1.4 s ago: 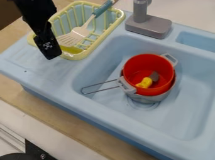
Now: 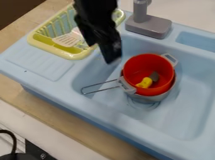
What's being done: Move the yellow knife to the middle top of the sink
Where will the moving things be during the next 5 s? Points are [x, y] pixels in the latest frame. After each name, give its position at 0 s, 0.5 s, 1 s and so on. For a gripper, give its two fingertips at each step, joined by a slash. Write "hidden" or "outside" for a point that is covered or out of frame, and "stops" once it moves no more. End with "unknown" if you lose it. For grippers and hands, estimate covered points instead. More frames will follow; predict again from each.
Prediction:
yellow-handled toy knife: [148, 81] [148, 81] [148, 81] [148, 81] [148, 81] [146, 81] [143, 83] [140, 80] [136, 72] [136, 58] [152, 43]
red pot with grey handles: [148, 74] [148, 74] [148, 74] [148, 74] [148, 74] [147, 75] [145, 76] stops
black robot gripper: [91, 44]/[113, 61] [118, 61]/[147, 76] [126, 63]/[157, 76] [130, 64]/[161, 76] [133, 67]/[162, 79] [129, 75]/[157, 84] [128, 79]/[155, 88] [134, 79]/[148, 87] [131, 72]/[143, 78] [131, 57]/[144, 64] [147, 43]/[160, 51]

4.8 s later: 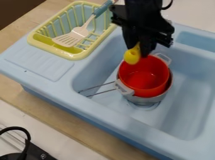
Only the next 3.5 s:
yellow-handled toy knife: [136, 50] [164, 38] [183, 32] [190, 32] [192, 34] [194, 36] stops
black robot gripper: [132, 49]/[145, 55] [161, 38]/[172, 45] [180, 31]/[189, 38] [182, 29]/[194, 38] [175, 29]/[192, 40] [169, 29]/[190, 42] [150, 30]/[173, 47] [113, 36]/[135, 53]

